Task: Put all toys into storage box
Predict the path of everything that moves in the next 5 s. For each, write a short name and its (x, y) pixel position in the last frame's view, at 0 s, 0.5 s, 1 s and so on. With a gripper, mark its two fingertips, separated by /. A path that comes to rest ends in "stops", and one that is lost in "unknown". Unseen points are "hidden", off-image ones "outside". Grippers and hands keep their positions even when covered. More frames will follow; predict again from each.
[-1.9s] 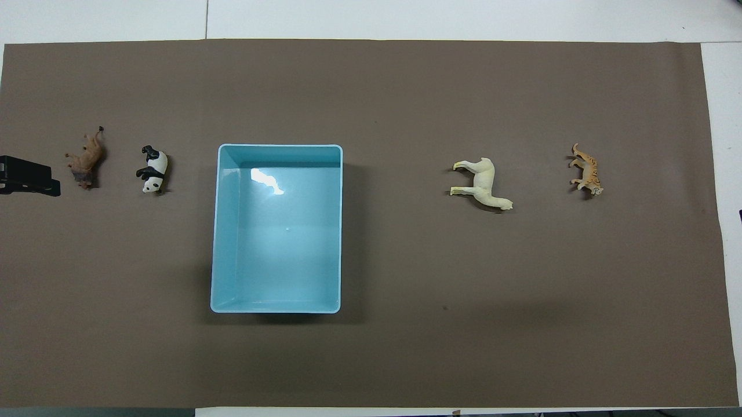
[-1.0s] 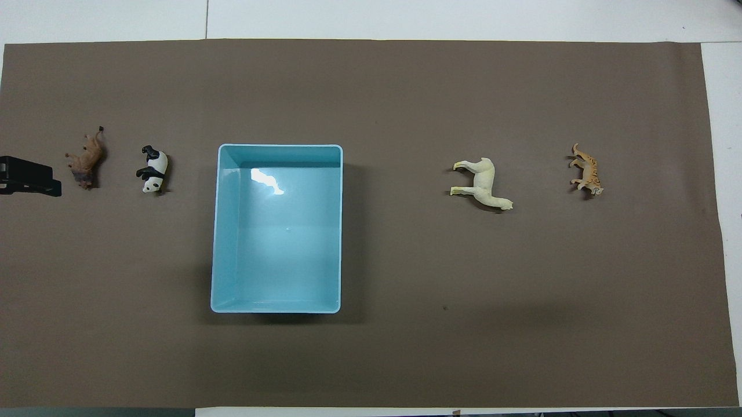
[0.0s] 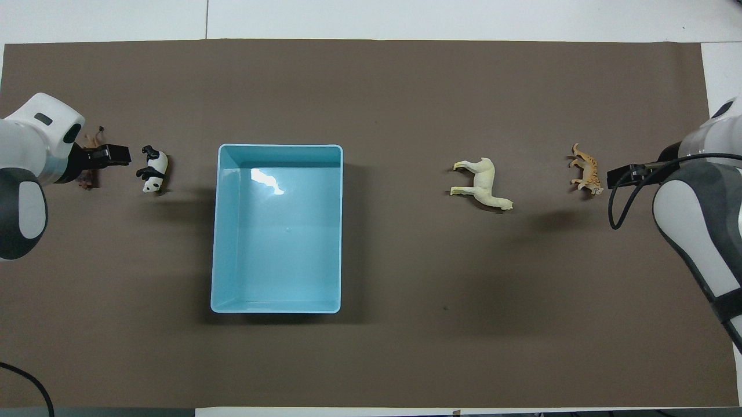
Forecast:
toy panda: (153, 169) (153, 169) (153, 169) (153, 169) (153, 169) (153, 169) (153, 169) (150, 164) (147, 159) (177, 156) (270, 194)
orange toy tiger: (587, 170) (587, 170) (587, 170) (587, 170) (588, 169) (587, 143) (473, 135) (363, 172) (255, 215) (260, 228) (263, 229)
robot's left gripper: (118, 159)/(69, 169) (125, 150)/(83, 169) (131, 149)/(89, 168) (158, 157)/(112, 166) (169, 175)/(124, 180) (175, 176)/(131, 180) (168, 175)/(125, 178) (162, 175)/(138, 178) (152, 164)/(127, 168) (174, 151)/(146, 158) (271, 187)/(233, 197)
robot's right gripper: (659, 180)/(611, 184) (621, 160)/(578, 165) (606, 164)/(566, 168) (599, 167)/(566, 170) (594, 166)/(571, 166) (597, 146)/(571, 144) (411, 132)/(384, 115) (292, 173)/(267, 154) (278, 210)/(240, 175) (392, 180)/(350, 152) (490, 168)/(447, 155)

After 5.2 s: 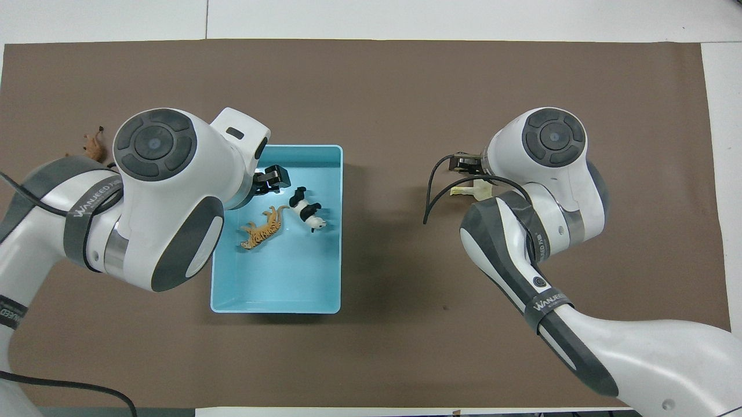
brown toy lion: (87, 160) hidden (87, 160) (87, 160) (87, 160) (87, 160) (86, 157) (77, 132) (144, 139) (232, 185) (308, 242)
toy panda: (307, 210) (322, 205) stops
cream toy llama: (482, 184) (482, 184) (482, 184) (484, 184) (446, 166) (344, 126) (270, 146) (262, 169) (289, 197) (292, 195) (294, 192)
orange toy tiger: (263, 229) (263, 229) (263, 229) (263, 229) (263, 229) (263, 229) (263, 229) (263, 229) (263, 238) (261, 245) (260, 247)
robot's left gripper: (270, 186)/(222, 200) (138, 153)/(86, 163) (72, 154)/(23, 160) (79, 155)/(35, 162) (96, 171)/(55, 177) (91, 175)/(65, 179) (75, 164)/(56, 167) (99, 147)/(79, 152) (189, 169)/(169, 176) (267, 197)/(236, 209) (214, 177)/(164, 192)
robot's right gripper: (505, 174)/(462, 168) (513, 174)/(471, 175) (516, 173)/(475, 179) (501, 173)/(470, 179) (490, 169)/(472, 168) (363, 125)/(344, 112) (275, 158)/(260, 144) (282, 174)/(250, 135) (348, 151)/(316, 108) (521, 127)/(471, 109) (692, 115)/(633, 124)

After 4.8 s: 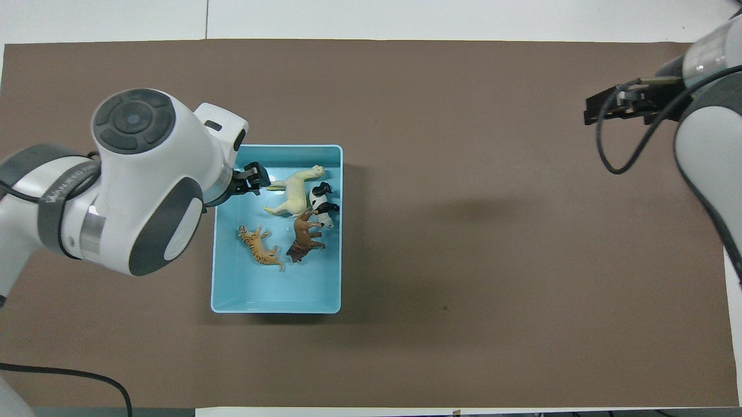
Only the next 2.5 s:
brown toy lion: (305, 237) (309, 249) (304, 254) stops
robot's left gripper: (250, 188)/(201, 205) (111, 170)/(52, 183) (80, 188)/(18, 201) (82, 190)/(19, 203) (82, 192)/(19, 205) (87, 184)/(27, 199)
robot's right gripper: (645, 117)/(589, 118) (738, 124)/(675, 134) outside/(710, 185) outside/(713, 200) outside/(729, 195) outside/(726, 194)

